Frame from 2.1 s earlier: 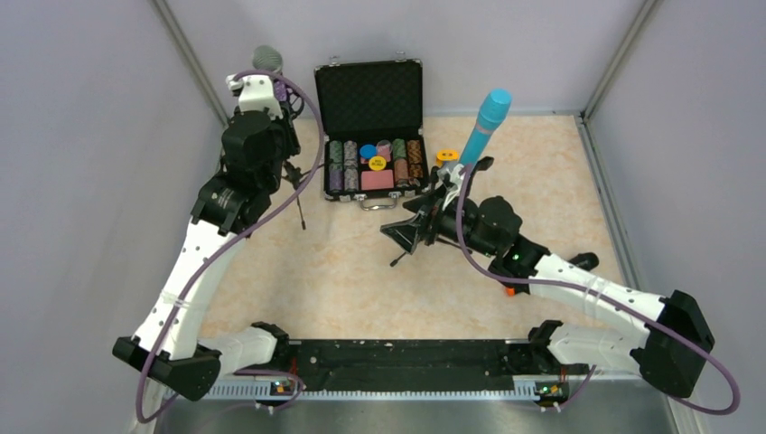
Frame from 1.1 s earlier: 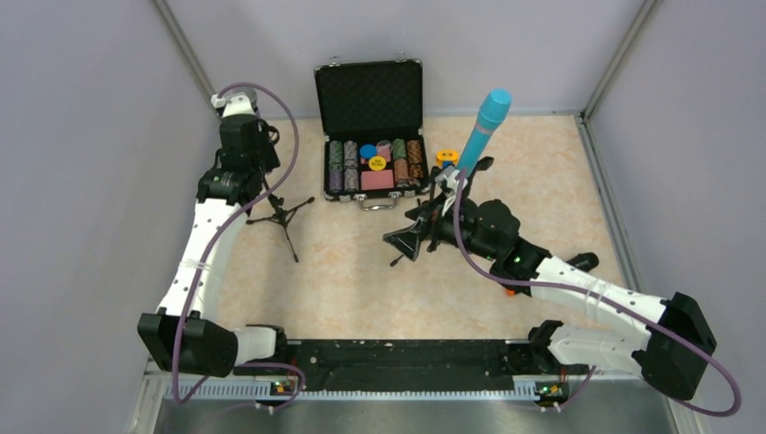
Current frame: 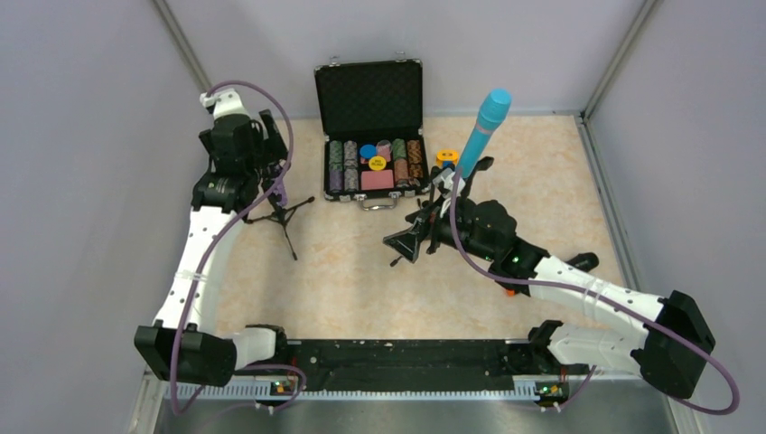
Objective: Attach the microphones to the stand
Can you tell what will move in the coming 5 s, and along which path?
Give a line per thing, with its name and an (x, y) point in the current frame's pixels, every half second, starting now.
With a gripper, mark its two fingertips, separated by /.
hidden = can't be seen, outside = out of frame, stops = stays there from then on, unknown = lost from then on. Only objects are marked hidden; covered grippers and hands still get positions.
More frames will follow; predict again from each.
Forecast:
robot's left gripper: (236, 153)/(274, 139) (246, 148)/(284, 137) (316, 164)/(347, 166) (364, 191)/(393, 196) (368, 194)/(396, 199) (362, 200)/(391, 206) (359, 205)/(388, 210) (357, 206)/(386, 211) stops
robot's right gripper: (384, 239)/(404, 218) (384, 241)/(404, 220) (394, 249)/(414, 229) (414, 274)/(437, 260) (438, 259)/(464, 257) (468, 208)/(492, 216) (475, 166)/(488, 179) (482, 151)/(485, 167) (478, 147)/(478, 156) (476, 151)/(476, 156) (481, 143)/(481, 148)

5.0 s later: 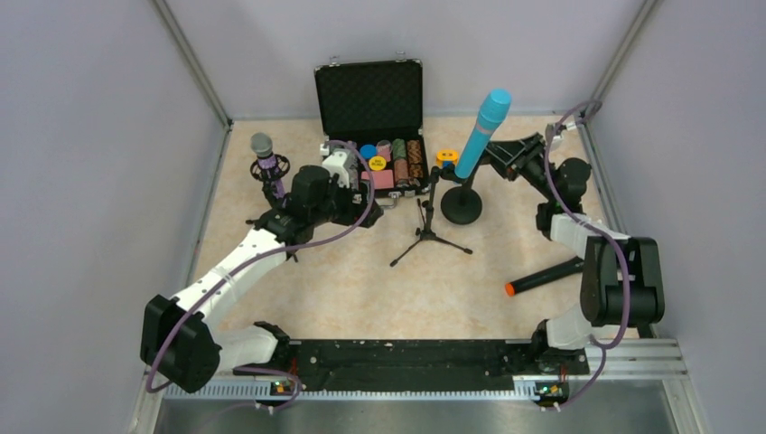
black round-base microphone stand: (464, 191) (481, 204) (490, 226) (480, 248) (454, 260) (435, 262) (431, 257) stops
robot's right gripper: (482, 143)/(481, 148) (493, 149)/(493, 153) (500, 175)/(502, 180) (486, 204)/(488, 208) (456, 215)/(458, 219) (444, 212)/(446, 216) (442, 205)/(443, 210) (445, 205)/(448, 220) (462, 218)/(471, 237) (480, 233)/(502, 256) (507, 221)/(533, 246)

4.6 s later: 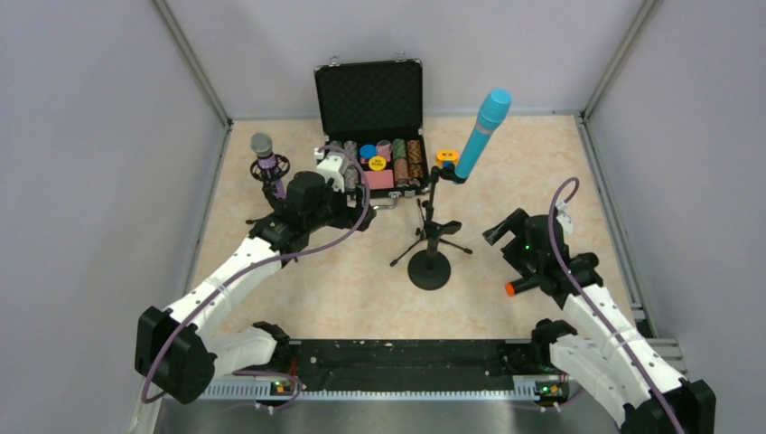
black microphone with orange end: (553, 273) (553, 273) (553, 273) (545, 261) (533, 241) (527, 239) (521, 236) (535, 190) (547, 139) (466, 159) (428, 164)
robot's left gripper: (344, 206)/(375, 212) (343, 205)/(374, 213) (344, 206)/(375, 213) (343, 207)/(373, 215) (342, 208)/(372, 213) (341, 229)/(370, 226) (365, 217)/(388, 217) (395, 207)/(411, 216) (415, 196)/(423, 217) (427, 199)/(428, 230) (426, 199)/(428, 229)
robot's right gripper: (486, 234)/(510, 257) (519, 225)/(543, 250) (523, 264)/(542, 289) (526, 267)/(536, 279) (514, 250)/(520, 257) (506, 256)/(513, 263) (504, 250)/(511, 255) (515, 208)/(523, 210) (512, 170)/(518, 162) (447, 197)/(447, 187) (410, 197)/(412, 188)

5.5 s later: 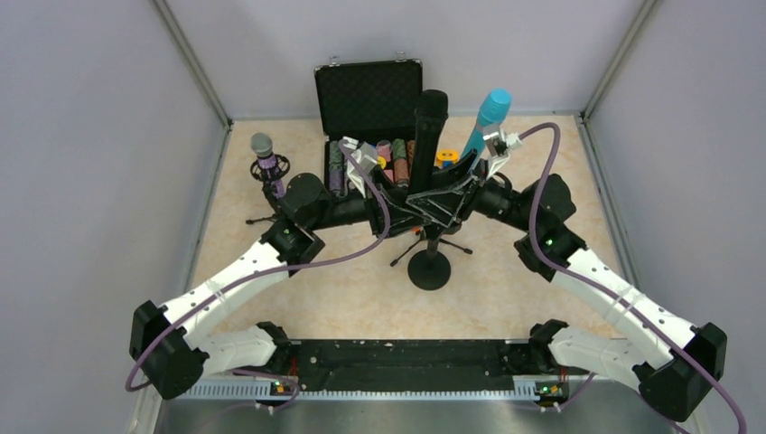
black microphone with orange end: (425, 162) (416, 179) (408, 198) (410, 201) (413, 203) (425, 211) (442, 216) (467, 219) (484, 214) (484, 210) (479, 208)
robot's left gripper: (428, 206)/(431, 217) (419, 222)/(423, 232) (412, 241)/(414, 251) (413, 245)/(415, 256) (411, 235)/(416, 259) (406, 222)/(417, 245) (400, 219)/(417, 242) (406, 218)/(420, 250) (429, 210)/(437, 246) (439, 215)/(445, 248) (439, 223)/(442, 236)
robot's right gripper: (407, 197)/(411, 182) (412, 205)/(423, 181) (401, 208)/(408, 188) (395, 203)/(397, 188) (395, 198)/(396, 191) (410, 205)/(414, 198) (427, 211)/(433, 203) (452, 216)/(461, 207) (474, 209)/(486, 202) (474, 203)/(486, 196) (461, 202)/(473, 193)

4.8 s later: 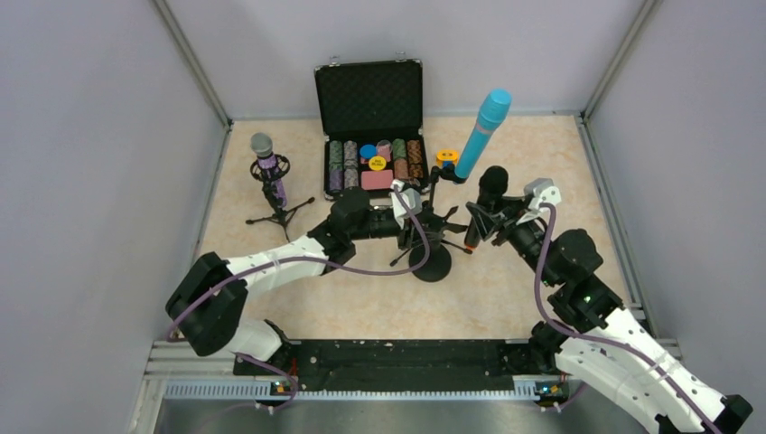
black round-base microphone stand: (433, 249) (427, 265) stops
black microphone with orange end: (483, 207) (470, 209) (473, 219) (475, 224) (475, 227) (476, 227) (476, 227) (463, 227) stops
robot's left gripper: (443, 223)/(445, 233) (435, 230)/(437, 245) (434, 237)/(435, 253) (435, 247)/(435, 262) (429, 244)/(431, 275) (428, 232)/(432, 270) (428, 228)/(432, 267) (435, 239)/(436, 249) (434, 235)/(436, 248) (435, 236)/(436, 250) (432, 226)/(437, 257)
robot's right gripper: (469, 201)/(481, 194) (454, 205)/(464, 195) (456, 215)/(467, 205) (459, 219)/(469, 209) (459, 222)/(469, 212) (461, 222)/(471, 212) (461, 223)/(471, 213) (450, 224)/(460, 214) (443, 220)/(451, 210) stops

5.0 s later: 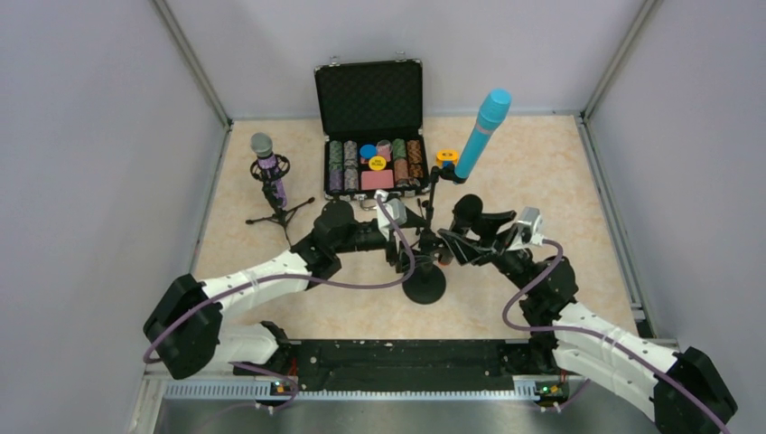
black microphone with orange end: (458, 229) (457, 232) (457, 233) (457, 233) (457, 233) (458, 230) (456, 223) (451, 213) (453, 209) (458, 206) (461, 199)
robot's left gripper: (431, 225)/(437, 257) (410, 216)/(422, 252) (401, 239)/(413, 272) (412, 245)/(421, 277) (428, 243)/(433, 271) (438, 251)/(439, 259) (436, 246)/(438, 255) (431, 239)/(433, 247) (432, 238)/(433, 247) (436, 235)/(438, 245) (440, 230)/(442, 239)
robot's right gripper: (440, 227)/(452, 210) (443, 237)/(464, 208) (449, 250)/(469, 225) (446, 258)/(464, 237) (445, 258)/(463, 238) (445, 259)/(463, 240) (450, 265)/(470, 245) (444, 272)/(464, 250) (435, 275)/(452, 251) (426, 277)/(438, 252) (424, 281)/(434, 257)

